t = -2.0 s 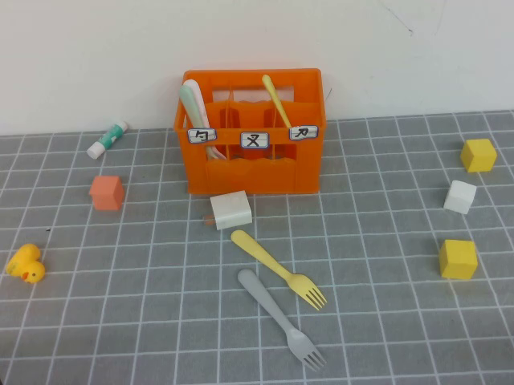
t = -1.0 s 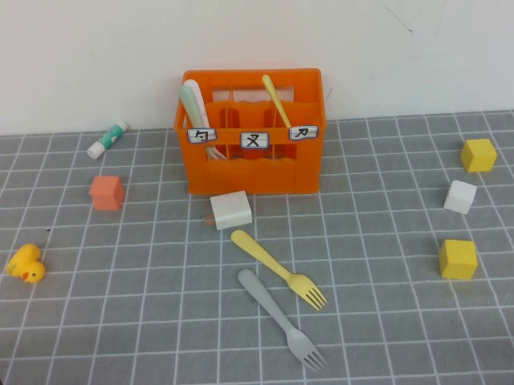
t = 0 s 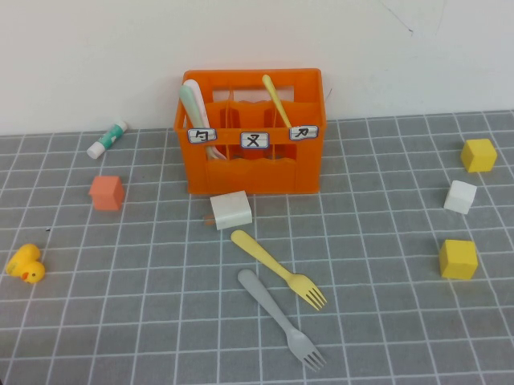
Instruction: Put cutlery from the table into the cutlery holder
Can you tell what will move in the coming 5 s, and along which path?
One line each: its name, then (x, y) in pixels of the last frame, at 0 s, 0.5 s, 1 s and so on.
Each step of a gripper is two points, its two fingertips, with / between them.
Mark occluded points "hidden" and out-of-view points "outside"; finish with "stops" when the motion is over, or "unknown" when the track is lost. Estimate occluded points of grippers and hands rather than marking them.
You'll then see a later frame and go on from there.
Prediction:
yellow plastic fork: (279, 269) (279, 269) (279, 269) (279, 269) (279, 269) (279, 269) (284, 263) (290, 252) (280, 221) (225, 132) (224, 88)
robot's right gripper: outside outside outside (404, 185)/(404, 185) (277, 233)/(279, 227) (258, 254)/(269, 229) (254, 256)/(265, 238) (259, 249)/(264, 239) (259, 228)/(265, 218) (184, 75)/(191, 61) outside

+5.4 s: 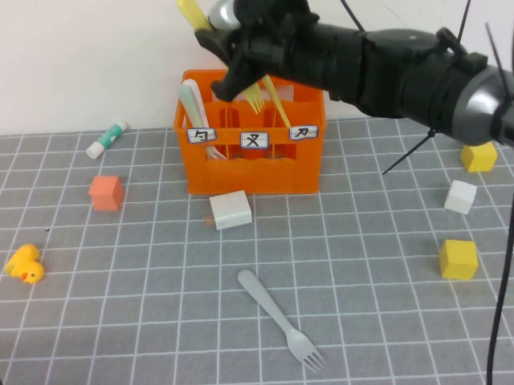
yellow plastic fork: (222, 53) (212, 73) (234, 115) (245, 121) (252, 125) stops
gray plastic fork: (282, 320) (282, 320) (282, 320) (282, 320) (282, 320) (282, 319) (283, 317) (286, 314) (287, 299) (270, 276) (206, 251)
robot's right gripper: (202, 37)/(211, 26) (193, 58)/(201, 48) (203, 80)/(220, 61) outside (291, 174)/(291, 174) (280, 267)/(289, 254) (269, 315)/(287, 289) (268, 309)/(279, 293) (274, 302)/(279, 293) (259, 245)/(263, 236) (232, 38)/(232, 38)

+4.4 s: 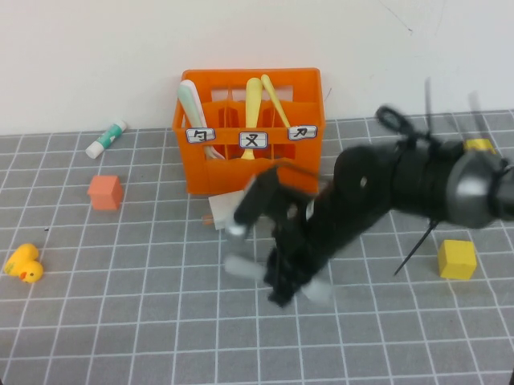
gray plastic fork: (283, 281) (218, 256) (180, 242) stops
robot's right gripper: (270, 279)/(274, 271) (229, 36)/(230, 36) (218, 126)/(218, 126) (183, 212)/(183, 212) (204, 199)/(205, 199) (291, 155)/(291, 155) outside outside outside outside outside

